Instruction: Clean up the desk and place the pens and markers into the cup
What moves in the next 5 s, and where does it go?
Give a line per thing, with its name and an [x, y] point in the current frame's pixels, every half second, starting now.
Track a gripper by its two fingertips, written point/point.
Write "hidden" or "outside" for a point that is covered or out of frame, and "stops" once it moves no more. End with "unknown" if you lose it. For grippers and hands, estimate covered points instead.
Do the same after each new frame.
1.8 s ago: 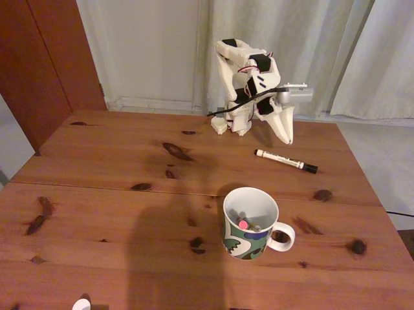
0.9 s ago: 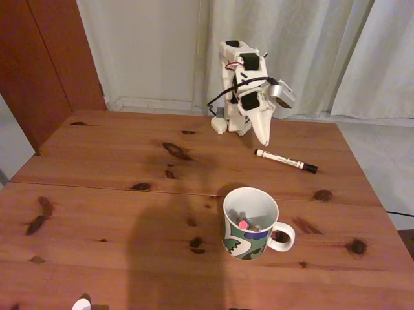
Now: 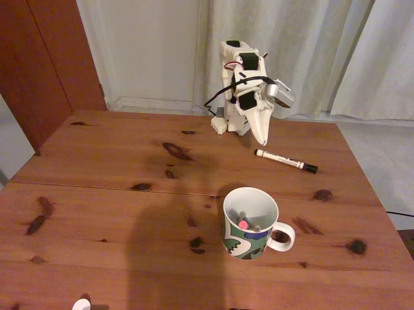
gripper: [261, 147]/[261, 147] [261, 147]/[261, 147] [268, 155]/[268, 155] [269, 171]/[269, 171] [267, 168]/[267, 168] [265, 163]/[265, 163] [268, 161]/[268, 161] [272, 156]/[272, 156] [271, 157]/[278, 158] stops

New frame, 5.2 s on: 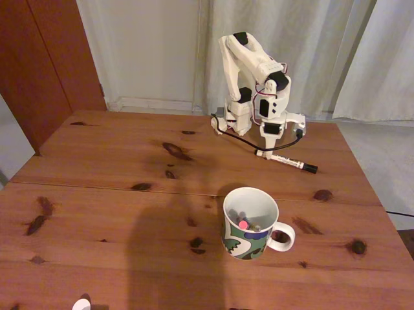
white marker with black cap: [286, 161] [286, 161] [286, 161] [288, 161] [290, 176] [289, 183] [298, 176] [304, 175] [309, 182] [313, 192] [313, 197]
gripper: [270, 155]/[278, 157] [266, 154]/[274, 156] [263, 154]/[270, 156] [263, 155]/[266, 156] [264, 165]/[267, 166] [260, 167]/[263, 168] [273, 162]/[276, 163] [278, 160]/[282, 161] [286, 167]/[290, 168] [293, 173]/[297, 174] [290, 176]/[293, 176]

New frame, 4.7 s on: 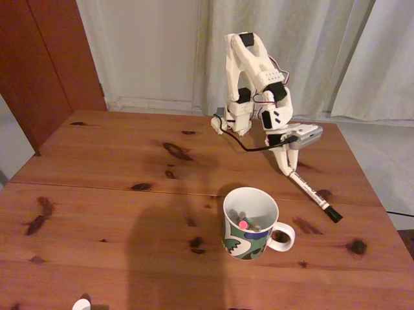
white marker with black cap: [314, 196] [313, 197] [311, 197] [310, 199] [308, 200] [301, 203] [297, 206] [297, 206] [291, 211] [286, 211] [284, 206]
gripper: [292, 174]/[295, 175] [290, 177]/[293, 177] [289, 177]/[291, 178] [287, 178]/[290, 178] [286, 178]/[289, 179] [279, 181]/[282, 181] [276, 182]/[278, 182] [274, 185]/[277, 185] [273, 187]/[275, 187] [270, 187]/[272, 188] [267, 186]/[269, 187]

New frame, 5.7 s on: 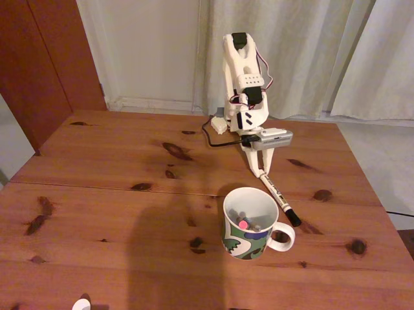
white marker with black cap: [280, 199] [274, 198] stops
gripper: [263, 177]/[265, 177] [260, 178]/[268, 180] [256, 179]/[263, 181] [248, 179]/[254, 181] [248, 180]/[251, 182] [251, 193]/[255, 195] [243, 192]/[246, 196] [242, 179]/[245, 184] [253, 184]/[257, 188] [266, 184]/[272, 188] [265, 177]/[271, 182]

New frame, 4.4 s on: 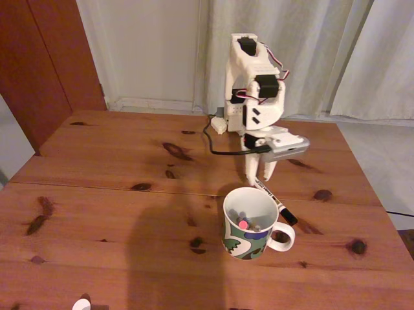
white marker with black cap: [272, 198] [272, 198] [272, 198] [272, 198] [272, 198] [271, 199] [267, 200] [263, 202] [258, 197] [252, 183] [255, 177]
white and green patterned mug: [254, 223] [254, 223] [254, 223] [254, 223] [254, 223] [254, 223] [249, 227] [242, 231] [237, 235] [235, 238] [234, 239]
gripper: [261, 185]/[267, 189] [267, 178]/[273, 182] [261, 178]/[267, 182] [264, 191]/[270, 195] [263, 194]/[269, 199] [263, 194]/[265, 196] [257, 197]/[259, 198] [252, 200]/[254, 201] [245, 204]/[248, 204] [237, 198]/[239, 197] [232, 190]/[235, 187]

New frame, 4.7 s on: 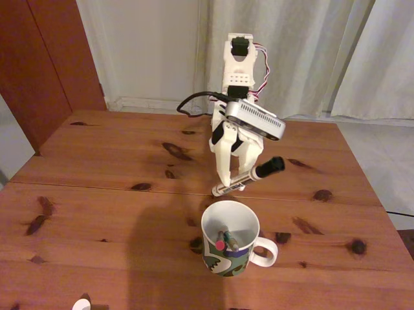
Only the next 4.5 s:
white marker with black cap: [249, 177] [259, 178] [269, 178] [263, 196] [254, 215] [251, 223] stops
gripper: [234, 193]/[236, 190] [235, 178]/[237, 174] [252, 197]/[255, 194] [248, 212]/[251, 209] [248, 212]/[253, 207] [248, 200]/[250, 198] [239, 137]/[239, 137] [230, 156]/[230, 156] stops

